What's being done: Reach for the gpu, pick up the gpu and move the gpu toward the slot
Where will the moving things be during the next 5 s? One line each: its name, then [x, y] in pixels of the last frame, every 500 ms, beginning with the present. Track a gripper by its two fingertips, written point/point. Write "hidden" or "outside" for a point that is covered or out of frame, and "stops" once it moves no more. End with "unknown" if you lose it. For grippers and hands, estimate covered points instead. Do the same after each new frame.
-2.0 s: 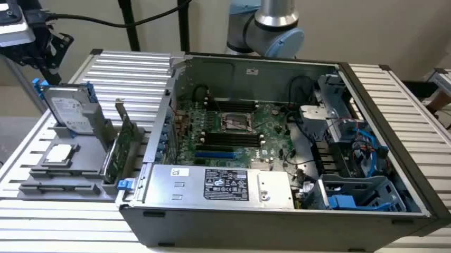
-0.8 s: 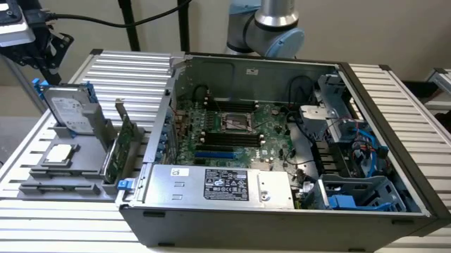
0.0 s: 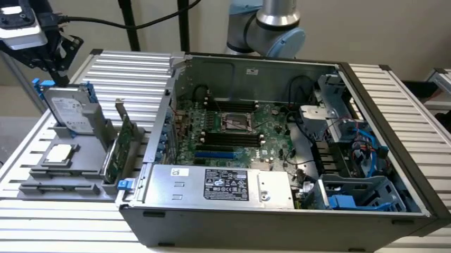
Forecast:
black two-finger gripper: [61, 86]/[66, 85] [71, 90]/[76, 89] [79, 94]/[84, 93] [85, 98]/[89, 97] [90, 102]/[95, 101] [95, 105]/[100, 104] [95, 106]/[100, 105] [96, 106]/[101, 105] [96, 106]/[101, 105] [93, 106]/[104, 106] [89, 106]/[107, 106]

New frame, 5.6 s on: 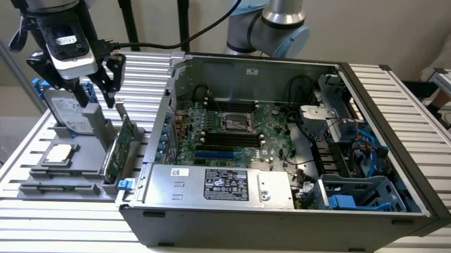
black two-finger gripper: [85, 106]/[111, 107] [86, 110]/[113, 111] [88, 114]/[114, 114] [90, 118]/[115, 118] [92, 122]/[116, 122] [93, 126]/[117, 126] [94, 131]/[118, 131] [96, 135]/[119, 135] [97, 138]/[120, 138] [99, 141]/[121, 141] [100, 144]/[122, 144]

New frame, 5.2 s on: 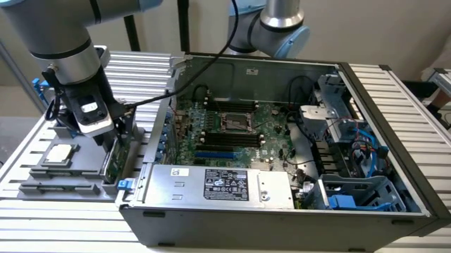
black two-finger gripper: [101, 145]/[123, 145] [103, 147]/[124, 147] [104, 149]/[124, 148] [106, 150]/[123, 149] stops

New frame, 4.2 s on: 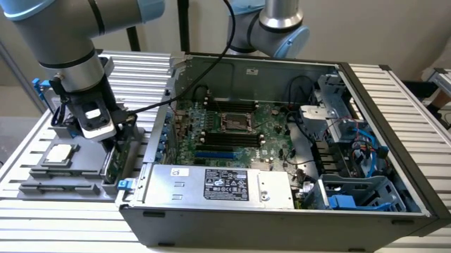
green graphics card: [118, 148] [118, 148] [118, 148] [118, 148] [117, 148] [117, 148] [116, 147] [115, 146] [115, 145] [114, 141] [113, 135]
black two-finger gripper: [109, 150]/[122, 149] [109, 150]/[122, 149] [109, 150]/[121, 149] [109, 150]/[120, 149] [109, 150]/[118, 149] [109, 151]/[118, 150] [109, 150]/[118, 149] [107, 148]/[117, 147] [106, 147]/[115, 146] [106, 142]/[115, 141] [105, 135]/[115, 134]

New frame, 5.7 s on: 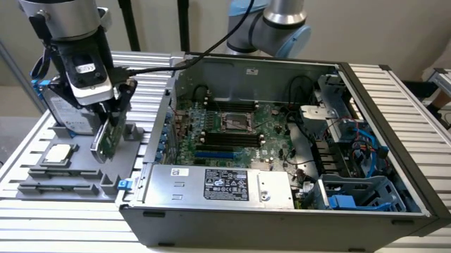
green graphics card: [111, 126] [111, 120] [116, 114] [123, 108] [133, 103] [143, 99] [157, 96] [172, 94] [187, 94] [202, 93] [218, 93]
black two-finger gripper: [105, 124]/[115, 124] [106, 116]/[117, 116] [111, 107]/[122, 107] [117, 99]/[129, 99] [128, 93]/[140, 94] [139, 88]/[152, 88] [154, 86]/[166, 87] [169, 86]/[181, 87] [183, 86]/[195, 87] [199, 88]/[210, 89] [213, 88]/[225, 89]

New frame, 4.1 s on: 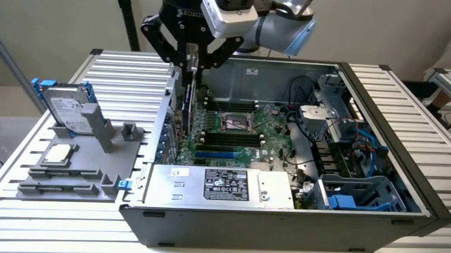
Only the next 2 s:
green graphics card: [190, 93] [205, 93] [221, 93] [234, 94] [243, 94]
black two-finger gripper: [186, 86]/[198, 87] [202, 88]/[213, 89] [216, 88]/[228, 89] [229, 87]/[241, 89] [238, 87]/[250, 89]

